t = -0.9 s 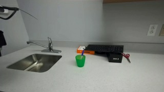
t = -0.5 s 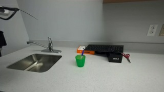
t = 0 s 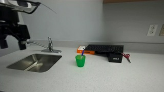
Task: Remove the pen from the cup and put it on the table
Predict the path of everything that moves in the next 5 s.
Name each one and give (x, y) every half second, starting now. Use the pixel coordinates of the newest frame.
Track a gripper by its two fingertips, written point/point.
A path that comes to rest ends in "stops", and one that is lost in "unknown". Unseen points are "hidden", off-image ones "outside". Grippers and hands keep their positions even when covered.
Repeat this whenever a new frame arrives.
pen with blue cap: (81, 57) (81, 57) (81, 57) (81, 57) (81, 57) (81, 57) (81, 57) (82, 57) (81, 55) (78, 48) (71, 52)
black robot gripper: (4, 48)/(23, 49) (41, 33)/(55, 36) (48, 33)/(61, 36) (69, 40)/(78, 42) (77, 44)/(85, 46) (78, 47)/(86, 48) (80, 51)/(87, 52) (82, 52)/(86, 53) (83, 50)/(84, 50) (80, 42)/(81, 43) (73, 46)/(75, 47)

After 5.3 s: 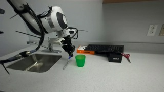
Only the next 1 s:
pen with blue cap: (67, 62) (69, 63) (70, 64)
black robot gripper: (71, 56)/(72, 56) (70, 55)/(74, 56) (69, 55)/(76, 56)

